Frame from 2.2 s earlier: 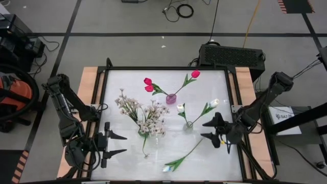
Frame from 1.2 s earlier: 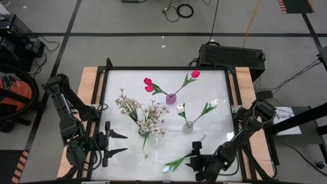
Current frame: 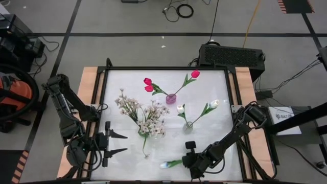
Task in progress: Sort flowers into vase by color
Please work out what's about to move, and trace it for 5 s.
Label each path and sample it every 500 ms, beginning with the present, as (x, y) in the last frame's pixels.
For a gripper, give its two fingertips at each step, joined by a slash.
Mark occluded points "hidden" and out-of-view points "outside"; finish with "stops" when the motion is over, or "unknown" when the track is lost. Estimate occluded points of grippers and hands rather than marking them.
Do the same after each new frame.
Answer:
white and blue tulip: (183, 161) (179, 160) (188, 145) (184, 134) (184, 128) (184, 124) (182, 122) (180, 121) (178, 117) (175, 114) (174, 113)
white tulip: (205, 112) (205, 112) (205, 112) (205, 112) (205, 112) (205, 112) (205, 112) (206, 112) (207, 115) (207, 118) (207, 118)
robot's left gripper: (128, 138)/(128, 149) (128, 138)/(128, 149) (132, 137)/(132, 148) (137, 137)/(136, 149) (137, 138)/(136, 150) (136, 139)/(135, 150) (136, 139)/(135, 150) (136, 140)/(135, 151) (136, 140)/(135, 151) (136, 140)/(135, 151) (126, 126)/(125, 137)
robot's right gripper: (184, 160)/(184, 159) (180, 160)/(180, 160) (187, 146)/(187, 146) (183, 134)/(183, 134) (183, 124)/(183, 124) (183, 123)/(183, 123) (181, 124)/(181, 124) (181, 123)/(181, 121) (182, 127)/(183, 121) (183, 132)/(185, 124) (191, 148)/(192, 140)

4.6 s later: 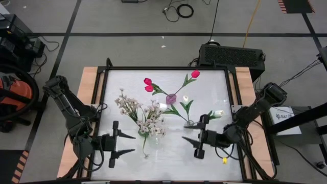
robot's left gripper: (136, 138)/(135, 150) (122, 120)/(121, 132) (121, 115)/(121, 118) (120, 115)/(120, 115) (122, 119)/(122, 119) (122, 117)/(122, 117) (122, 119)/(122, 119) (121, 119)/(121, 119) (124, 120)/(124, 120) (126, 117)/(126, 117) (127, 116)/(127, 116)
robot's right gripper: (182, 136)/(184, 127) (201, 145)/(202, 139) (220, 109)/(220, 109) (215, 101)/(215, 101) (204, 111)/(204, 111) (202, 114)/(202, 114) (202, 114)/(202, 114) (202, 114)/(202, 114) (202, 114)/(202, 114) (202, 113)/(202, 113) (201, 106)/(201, 106)

